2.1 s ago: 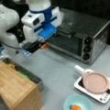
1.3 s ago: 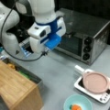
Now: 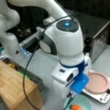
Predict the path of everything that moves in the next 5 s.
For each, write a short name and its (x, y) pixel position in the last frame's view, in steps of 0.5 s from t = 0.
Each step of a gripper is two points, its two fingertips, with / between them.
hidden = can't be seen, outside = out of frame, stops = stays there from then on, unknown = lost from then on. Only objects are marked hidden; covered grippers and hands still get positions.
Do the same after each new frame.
gripper: (70, 95)/(81, 83) (74, 106)/(84, 92) outside/(85, 97) outside/(84, 100) outside/(81, 101) outside/(82, 104) outside/(82, 104) outside/(82, 104) outside/(81, 107) outside/(81, 107) (76, 108)/(80, 102)

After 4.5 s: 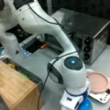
orange toy carrot: hidden hidden hidden hidden (93, 82) (97, 78) (96, 80) stops
gripper: outside/(81, 107) (76, 108)/(80, 102) (76, 101)/(80, 95) (84, 91)/(87, 86) (90, 81)/(94, 77) (94, 79)/(98, 75) (94, 81)/(97, 77) (92, 84)/(99, 75) (91, 84)/(99, 74) (86, 80)/(95, 70) (82, 79)/(91, 69)

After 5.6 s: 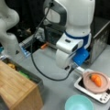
grey drawer: (18, 77) (18, 77) (18, 77) (18, 77) (18, 77) (18, 77) (18, 77) (18, 77) (18, 77) (19, 77) (21, 76)
yellow toy bell pepper: (11, 68) (11, 68) (11, 68) (11, 68) hidden hidden hidden hidden hidden (13, 67) (15, 66)
green toy cucumber: (24, 76) (24, 76) (24, 76) (24, 76) (24, 76) (24, 76) (24, 76) (24, 76) (24, 76) (26, 75) (28, 74)
gripper: (68, 68)/(78, 59) (48, 69)/(58, 58) (38, 64)/(48, 54) (33, 66)/(44, 56) (28, 69)/(39, 59) (25, 73)/(37, 63) (23, 73)/(34, 64) (22, 72)/(33, 63) (23, 73)/(33, 64) (25, 71)/(36, 63) (30, 68)/(40, 60)

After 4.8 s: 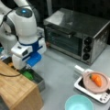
grey drawer: (20, 76) (23, 75) (25, 73) (28, 72) stops
yellow toy bell pepper: (13, 67) (16, 65) (19, 63) (21, 62) stops
green toy cucumber: (27, 75) (30, 73) (32, 71) (34, 69) stops
gripper: (28, 69)/(38, 61) (31, 67)/(41, 60) (34, 66)/(43, 58) (37, 63)/(46, 56) (37, 62)/(45, 55) (30, 65)/(40, 57) (29, 64)/(39, 56) (38, 63)/(47, 54) (58, 67)/(67, 58) (78, 69)/(87, 59) (88, 75)/(97, 65)

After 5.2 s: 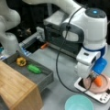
gripper: (89, 77)/(97, 67) (90, 80)/(99, 70) (92, 79)/(100, 70) (92, 82)/(101, 72) (93, 84)/(101, 74) (93, 84)/(101, 74) (93, 85)/(101, 75) (93, 84)/(100, 76) (95, 83)/(99, 78) (95, 81)/(99, 76) (94, 75)/(98, 71)

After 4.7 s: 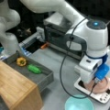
orange toy carrot: hidden hidden (92, 68) (88, 67) (84, 66) (76, 64) (63, 61) (52, 62) (44, 67) (35, 70) (31, 70)
gripper: (95, 79)/(99, 74) (93, 73)/(97, 68) (92, 72)/(93, 67) (92, 71)/(88, 67) (89, 70)/(82, 66) (80, 67)/(73, 63) (67, 63)/(60, 59) (55, 65)/(49, 61) (50, 69)/(43, 65) (39, 73)/(34, 69) (35, 71)/(30, 68)

